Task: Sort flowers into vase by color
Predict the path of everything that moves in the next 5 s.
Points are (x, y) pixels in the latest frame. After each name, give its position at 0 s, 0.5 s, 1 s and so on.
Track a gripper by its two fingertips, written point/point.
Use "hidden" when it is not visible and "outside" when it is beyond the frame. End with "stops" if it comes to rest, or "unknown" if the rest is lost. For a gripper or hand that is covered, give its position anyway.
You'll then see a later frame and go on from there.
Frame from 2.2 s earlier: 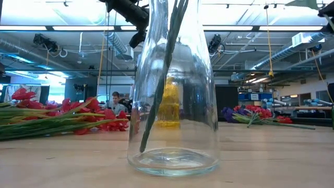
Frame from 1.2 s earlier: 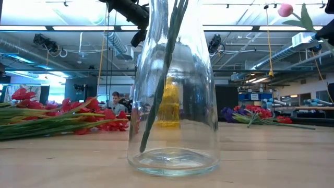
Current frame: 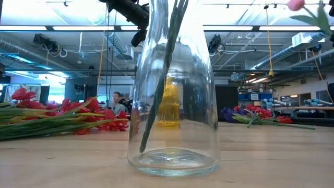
pink tulip: (314, 18) (297, 52) (301, 48) (303, 44) (302, 46) stops
robot's left gripper: (163, 43)/(170, 34) (164, 43)/(170, 34) (166, 40)/(172, 29) (160, 48)/(168, 38) (155, 73)/(166, 67) (154, 92)/(164, 90) (159, 109)/(169, 107) (166, 116)/(176, 113) (159, 119)/(168, 118) (148, 121)/(158, 122) (141, 105)/(150, 107)

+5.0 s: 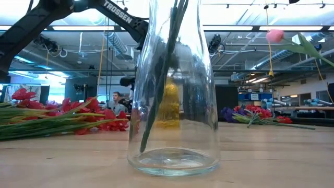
purple flower sprig: hidden hidden hidden hidden hidden hidden hidden hidden (210, 22) (202, 2) (141, 6)
robot's left gripper: (141, 105)/(150, 107) (157, 105)/(167, 103) (150, 110)/(162, 109) (148, 119)/(165, 117) (152, 121)/(162, 120) (156, 123)/(158, 123) (173, 110)/(173, 110) (205, 68)/(206, 67) (223, 13)/(223, 12) outside outside

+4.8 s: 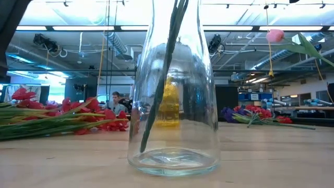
purple flower sprig: hidden (149, 9) (169, 14) (174, 21) (175, 25) (175, 28) (175, 36) (175, 41) (175, 47) (175, 51) (175, 51)
robot's left gripper: outside outside outside outside (163, 5)/(163, 4) (166, 11)/(166, 11) (172, 24)/(172, 23) (173, 35)/(173, 33) (173, 44)/(173, 33) (165, 25)/(163, 5) (135, 23)/outside

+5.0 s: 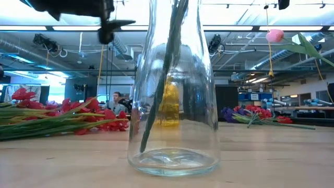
purple flower sprig: (175, 51) (175, 51) (175, 51) (175, 51) (175, 51) (175, 51) (175, 51) (175, 50) (176, 42) (178, 28) (180, 20)
yellow glass vase: (169, 103) (169, 103) (169, 103) (169, 103) (169, 103) (169, 103) (169, 103) (170, 103) (173, 103) (175, 103) (177, 102)
robot's left gripper: (135, 23)/outside (114, 41)/(121, 21) (124, 30)/(125, 10) (150, 54)/(151, 41) (162, 62)/(164, 48) (170, 66)/(173, 52) (171, 63)/(172, 56) (173, 56)/(173, 55) (175, 42)/(175, 42) (183, 30)/(183, 30) outside

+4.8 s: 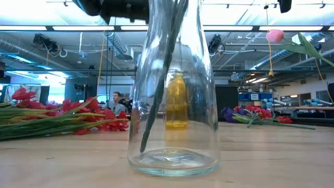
purple flower sprig: (180, 20) hidden hidden hidden (158, 2) (159, 3) (161, 4) (167, 10) (167, 17) (161, 41) (155, 78)
robot's left gripper: (187, 13)/(187, 13) outside outside outside outside outside outside outside outside outside outside
robot's right gripper: outside outside outside outside/(252, 0) outside outside outside/(253, 2) outside/(253, 3) outside/(253, 5) outside/(254, 8) outside/(254, 8)

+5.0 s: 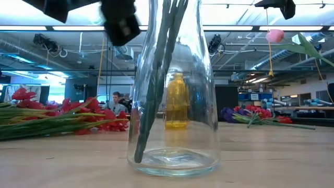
red flower sprig: (29, 110) (29, 110) (29, 110) (29, 110) (28, 110) (28, 110) (37, 95) (53, 71) (88, 22) (126, 15) hidden
robot's left gripper: outside (83, 45)/(93, 16) (11, 76)/(26, 60) outside outside outside outside (18, 89)/(19, 88) (97, 8)/(97, 7) outside outside
robot's right gripper: outside/(254, 8) outside/(254, 8) outside/(255, 9) (253, 1)/(255, 10) (253, 1)/(255, 10) (253, 1)/(255, 10) (253, 1)/(255, 10) outside/(255, 8) outside/(255, 8) outside/(253, 2) outside/(253, 1)

